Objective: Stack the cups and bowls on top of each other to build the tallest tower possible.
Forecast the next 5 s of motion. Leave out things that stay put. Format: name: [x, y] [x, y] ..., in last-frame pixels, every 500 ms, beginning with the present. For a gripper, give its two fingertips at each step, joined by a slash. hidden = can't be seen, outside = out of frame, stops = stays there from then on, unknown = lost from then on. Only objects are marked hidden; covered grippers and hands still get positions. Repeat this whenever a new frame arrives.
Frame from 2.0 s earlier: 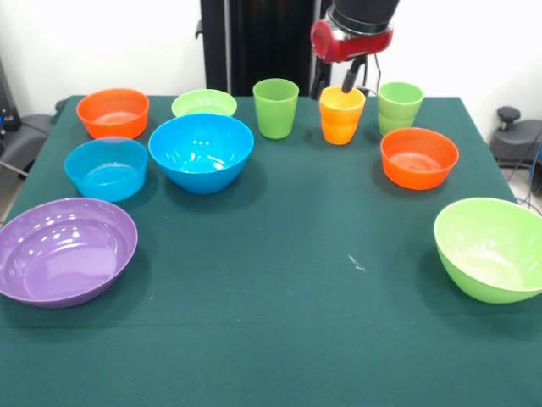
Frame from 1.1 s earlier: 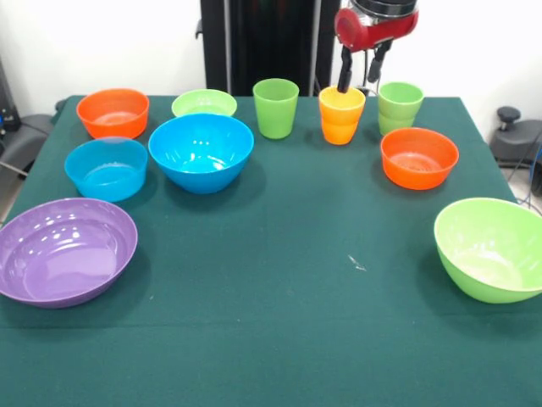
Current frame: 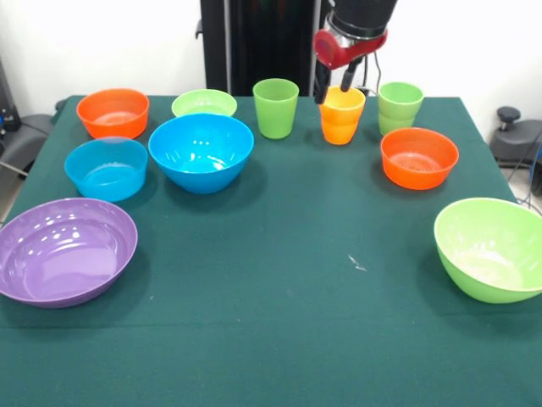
gripper: [344, 92]/[326, 101] [346, 105]/[331, 116] [343, 106]/[328, 117] [341, 106]/[326, 117] [335, 110]/[322, 121] [335, 115]/[321, 126] [331, 114]/[318, 125] [323, 120]/[323, 120] [323, 121]/[323, 121] [322, 127]/[322, 127] [322, 134]/[322, 134]

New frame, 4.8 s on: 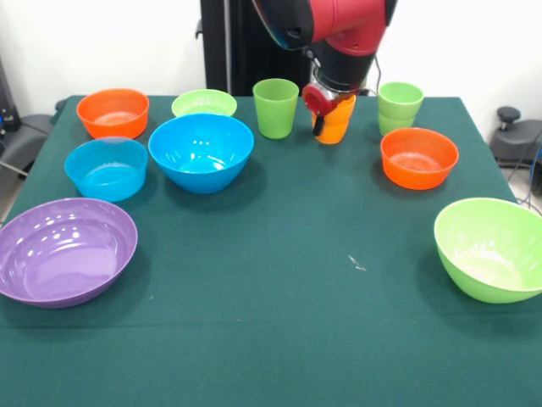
orange plastic cup: [332, 114] [332, 120] [332, 125] [334, 126] [342, 131] [363, 138] [380, 144] [386, 147] [371, 164] [356, 177] [348, 182]
gripper: [322, 132]/[322, 132] [322, 139]/[322, 139] [323, 145]/[323, 145] [324, 146]/[324, 146] [329, 149]/[329, 149] [350, 156]/[350, 156] [366, 161]/[366, 161] [371, 167]/[371, 167] [360, 178]/[360, 178] [341, 197]/[341, 197] [333, 202]/[333, 202]

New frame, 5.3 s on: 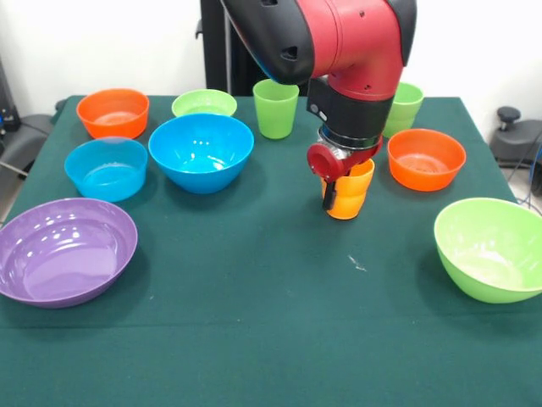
orange plastic cup: [346, 184] [346, 183] [341, 183] [339, 181] [333, 183] [318, 195] [308, 204] [308, 207] [306, 210] [305, 214] [305, 216]
gripper: [333, 206]/[333, 206] [332, 203]/[332, 203] [325, 203]/[325, 203] [322, 200]/[322, 200] [316, 202]/[316, 202] [301, 218]/[301, 218] [292, 225]/[292, 225] [293, 229]/[293, 229] [292, 231]/[292, 231] [290, 236]/[290, 236] [291, 238]/[291, 238]

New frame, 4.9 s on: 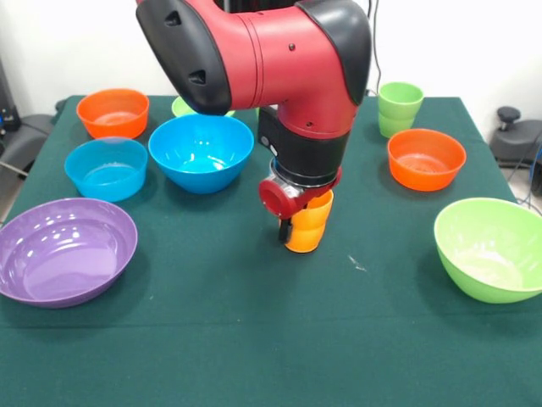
gripper: [291, 238]/[291, 238] [292, 239]/[292, 239] [292, 239]/[292, 239] [301, 232]/[283, 248] [299, 238]/[280, 254] [307, 231]/[288, 247] [312, 201]/[291, 217] [297, 167]/[274, 181] [298, 160]/[274, 173] [315, 177]/[294, 192] [318, 154]/[296, 168]

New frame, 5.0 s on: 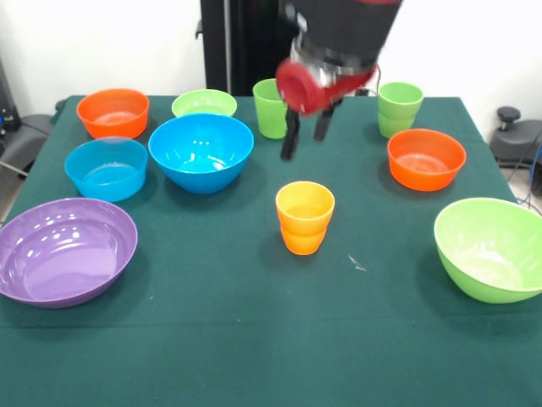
gripper: [316, 135]/[293, 148] [303, 39]/[274, 48] [326, 29]/[299, 40] [345, 60]/[322, 75] [363, 80]/[343, 95] [377, 91]/[358, 104] [381, 102]/[361, 114] [388, 125]/[368, 137] [403, 135]/[381, 146] [408, 132]/[385, 142] [405, 135]/[382, 144]

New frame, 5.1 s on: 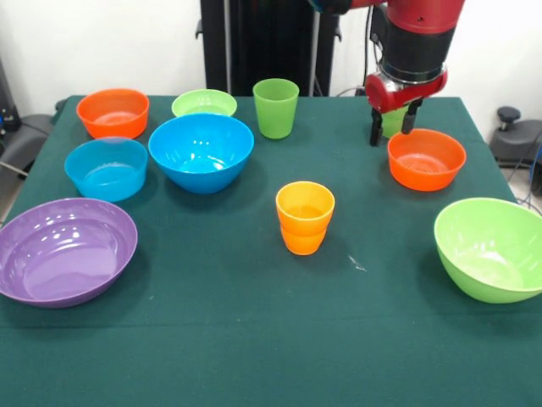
orange plastic bowl: [426, 159] [426, 159] [426, 160] [422, 158] [410, 151] [411, 152] [417, 156] [411, 159] [408, 159] [405, 159] [399, 159]
gripper: [404, 136]/[381, 145] [396, 147]/[374, 155] [393, 160]/[372, 169] [390, 168]/[370, 176] [387, 170]/[368, 178] [387, 170]/[367, 177] [386, 170]/[367, 177] [378, 173]/[376, 174] [382, 173]/[382, 173] [384, 173]/[384, 173] [363, 160]/[363, 160]

